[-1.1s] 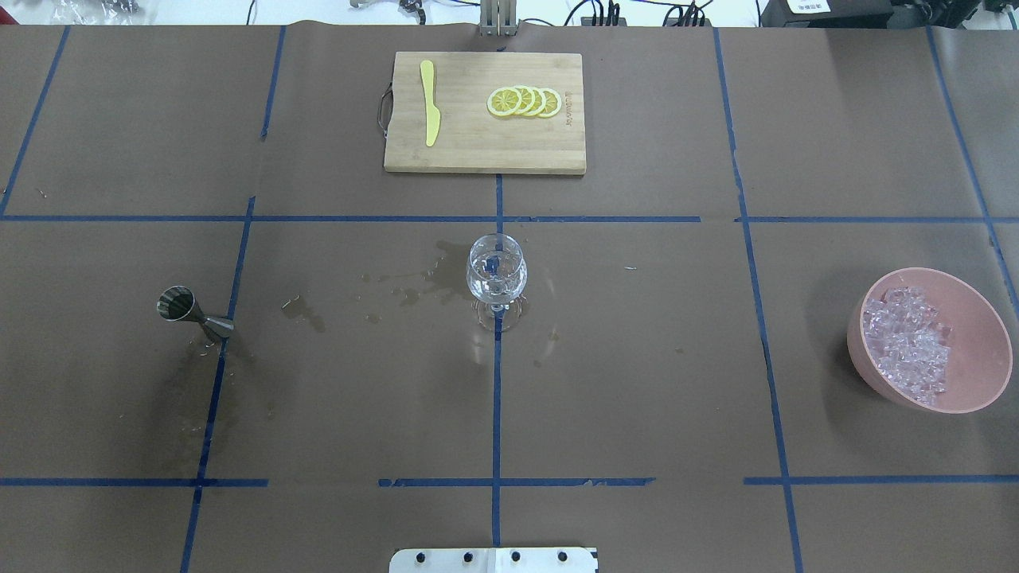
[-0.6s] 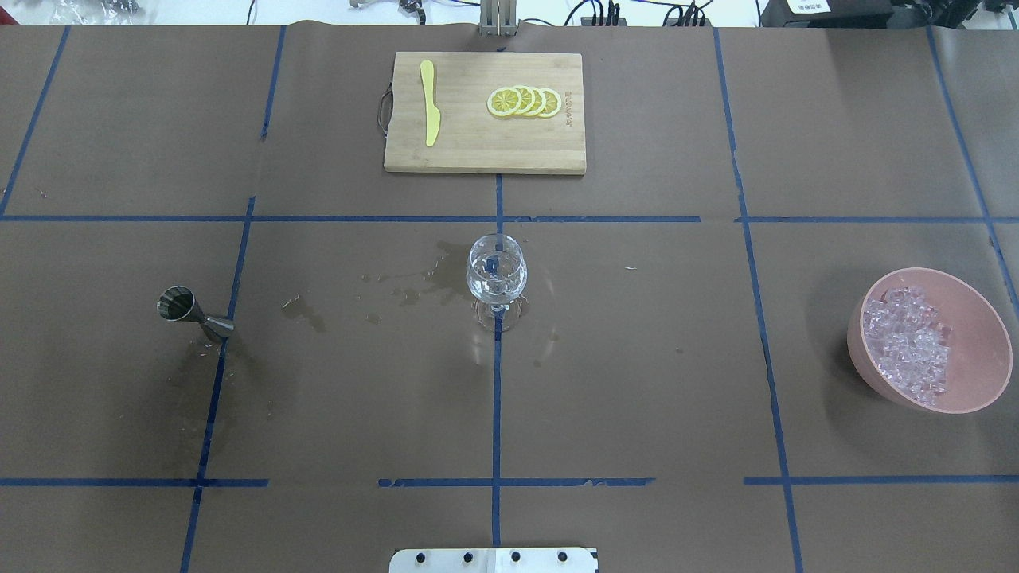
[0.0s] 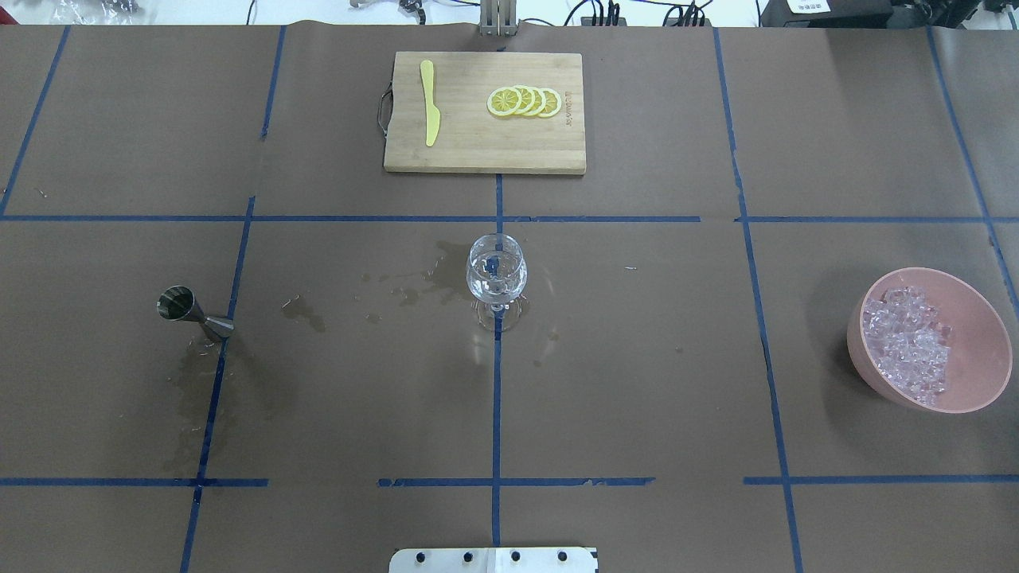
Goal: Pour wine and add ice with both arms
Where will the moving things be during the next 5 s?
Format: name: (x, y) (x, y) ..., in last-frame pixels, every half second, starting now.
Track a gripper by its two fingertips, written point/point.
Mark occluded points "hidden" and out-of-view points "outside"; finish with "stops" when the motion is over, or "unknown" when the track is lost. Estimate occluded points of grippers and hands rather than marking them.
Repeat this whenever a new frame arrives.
robot's left gripper: outside outside outside/(59, 206) (24, 279)/(102, 275) (80, 355)/(156, 343) (98, 380)/(174, 365) (127, 372)/(196, 355) (155, 355)/(220, 341) (158, 342)/(223, 330) (154, 339)/(219, 327) (170, 328)/(232, 317)

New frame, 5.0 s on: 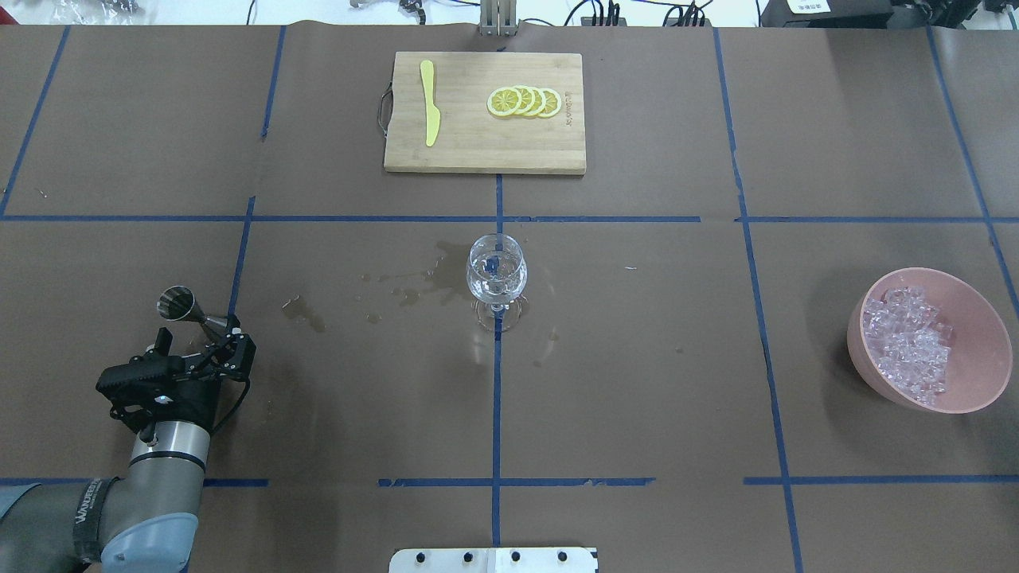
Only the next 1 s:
robot's left gripper: (170, 330)/(233, 318) (165, 315)/(226, 302) (183, 311)/(236, 300)

